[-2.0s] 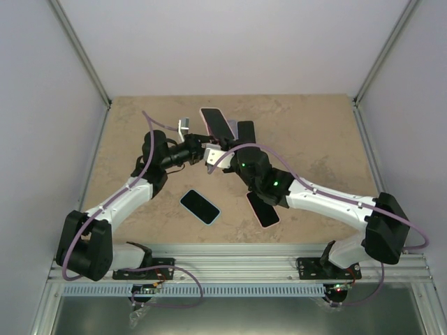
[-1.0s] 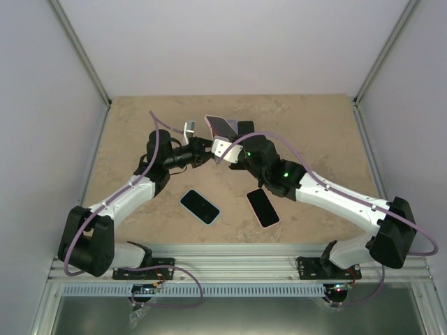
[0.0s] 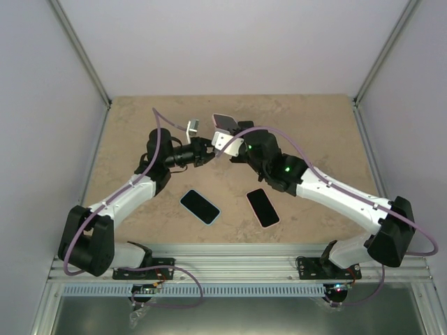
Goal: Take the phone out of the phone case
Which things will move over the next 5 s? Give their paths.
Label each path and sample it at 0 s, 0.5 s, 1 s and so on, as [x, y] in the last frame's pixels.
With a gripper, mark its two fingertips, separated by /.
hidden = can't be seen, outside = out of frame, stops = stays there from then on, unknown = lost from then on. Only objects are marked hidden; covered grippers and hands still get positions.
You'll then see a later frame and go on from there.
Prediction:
pink phone case: [226, 131] [224, 130] [221, 129] [219, 129] [209, 126] [205, 127] [206, 132] [208, 136] stops
black phone with purple edges: [226, 126] [227, 120] [227, 116] [230, 115] [247, 112] [257, 111] [257, 111] [258, 112] [256, 114] [258, 104] [255, 99]
robot's left gripper: [225, 148]/[225, 146] [221, 148]/[222, 147] [218, 147]/[219, 146] [215, 148]/[216, 147] [204, 137]/[205, 136] [201, 143]/[203, 142] [203, 145]/[204, 144] [201, 148]/[207, 144] [190, 143]/[208, 135] [186, 109]/[204, 104] [197, 103]/[202, 93]
robot's right gripper: [229, 131]/[230, 129] [231, 124]/[232, 122] [232, 120]/[233, 117] [236, 121]/[238, 118] [258, 118]/[260, 115] [265, 116]/[267, 113] [266, 115]/[268, 113] [265, 116]/[267, 114] [263, 117]/[265, 115] [269, 105]/[271, 103] [253, 107]/[254, 105]

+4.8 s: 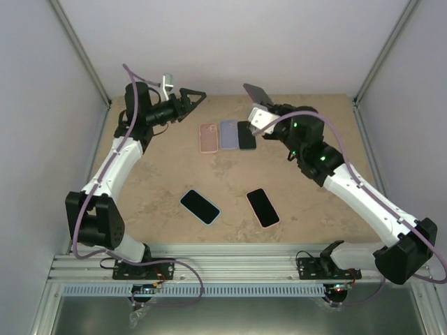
black phone with purple edges: [259, 98] [246, 101] [237, 106] [235, 112] [233, 113] [233, 113] [220, 107] [218, 117] [222, 131] [229, 142] [234, 145]
robot's left gripper: [196, 104]/[205, 95] [212, 106]/[214, 97] [218, 107]/[219, 100] [224, 114]/[224, 111] [224, 113]/[224, 111] [226, 114]/[226, 113] [213, 108]/[213, 107] [210, 114]/[210, 114] [213, 130]/[213, 130] [225, 142]/[225, 142] [228, 143]/[228, 144]
robot's right gripper: [261, 105]/[263, 102] [242, 108]/[243, 107] [237, 118]/[237, 116] [235, 127]/[235, 126] [234, 126]/[234, 125] [233, 129]/[233, 124] [238, 144]/[241, 130] [245, 147]/[258, 116] [245, 152]/[255, 127] [246, 149]/[248, 141] [244, 146]/[245, 143]

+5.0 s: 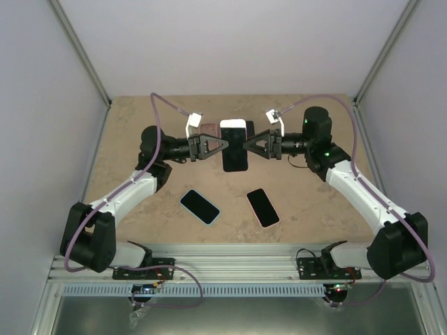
black phone with purple edges: [234, 145] [237, 144] [256, 136] [271, 132] [277, 133] [273, 130] [269, 132] stops
robot's left gripper: [228, 143]/[228, 144] [230, 142]/[230, 142] [219, 128]/[227, 132] [212, 127]/[223, 130] [210, 125]/[221, 130] [210, 126]/[221, 130] [211, 127]/[222, 130] [211, 127]/[222, 130] [208, 128]/[221, 131] [201, 129]/[217, 136] [207, 126]/[218, 129]
robot's right gripper: [244, 145]/[245, 143] [245, 141]/[245, 141] [260, 131]/[261, 131] [280, 133]/[281, 133] [282, 129]/[283, 129] [278, 127]/[279, 128] [274, 129]/[275, 130] [272, 129]/[275, 132] [275, 124]/[288, 127] [283, 132]/[300, 131] [258, 185]/[275, 177]

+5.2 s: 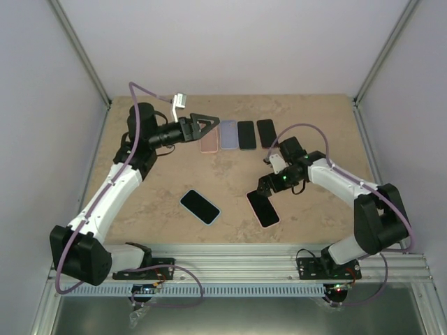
phone in light pink case: [263, 208] [263, 208] [263, 208] [263, 209] [262, 209] [260, 207] [256, 204] [254, 194] [241, 172] [235, 169] [233, 167]
robot's left gripper: [210, 123]/[219, 121] [216, 111]/[222, 102] [212, 124]/[222, 117] [209, 129]/[220, 124] [208, 129]/[220, 123] [207, 128]/[219, 122] [202, 135]/[215, 130] [193, 149]/[205, 143] [201, 155]/[206, 151] [213, 158]/[218, 154] [219, 156]/[220, 155]
robot's right gripper: [258, 192]/[277, 184] [256, 207]/[276, 198] [252, 208]/[273, 197] [250, 206]/[271, 194] [249, 204]/[270, 193] [247, 210]/[267, 196] [242, 202]/[257, 191] [240, 192]/[255, 180] [227, 169]/[243, 155] [220, 165]/[235, 151] [219, 167]/[234, 153]

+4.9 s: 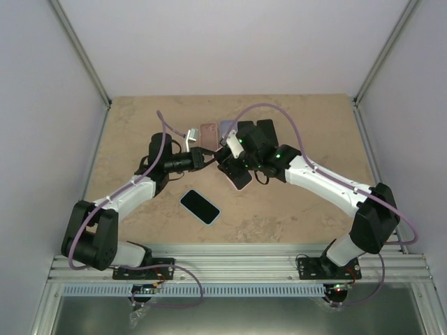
phone in light pink case: [234, 169] [228, 157] [220, 132] [211, 108] [200, 96] [195, 95] [195, 95] [205, 99] [218, 124] [229, 163] [227, 180]
robot's left gripper: [219, 156]/[220, 155] [214, 150]/[215, 149] [201, 124]/[201, 123] [191, 99]/[191, 98] [178, 98]/[178, 97] [172, 96]/[172, 95] [173, 97]/[172, 96] [177, 104]/[175, 100] [185, 111]/[192, 116] [198, 138]/[202, 157] [220, 167]/[220, 184]
robot's right gripper: [219, 167]/[234, 153] [219, 160]/[236, 142] [247, 109]/[262, 95] [251, 102]/[256, 100] [225, 110]/[227, 111] [219, 107]/[222, 108] [216, 106]/[217, 107] [224, 105]/[225, 105] [240, 128]/[241, 126] [250, 163]/[250, 161] [246, 183]/[246, 180]

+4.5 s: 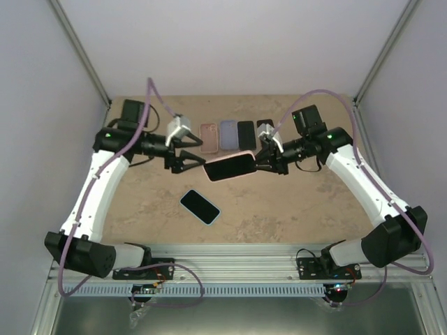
phone in light pink case: [230, 166] [227, 181] [227, 192] [232, 186] [235, 165] [239, 145] [244, 144] [246, 148] [249, 145] [252, 143] [253, 142]
robot's left gripper: [202, 143]/[205, 162] [221, 169]/[221, 185] [228, 185]/[227, 189] [233, 177]/[233, 179] [230, 142]/[231, 143] [228, 135]/[229, 135] [234, 135]/[234, 136] [237, 139]/[237, 140] [235, 140]/[238, 145] [233, 155]/[233, 161] [233, 160]/[234, 166]
robot's right gripper: [250, 166]/[250, 163] [246, 184]/[245, 181] [245, 189]/[245, 187] [249, 176]/[252, 150] [251, 153]/[257, 131] [257, 151]/[260, 139] [251, 152]/[251, 147] [250, 148]/[249, 148] [252, 146]/[252, 146] [256, 144]/[256, 143] [257, 143]/[256, 142]

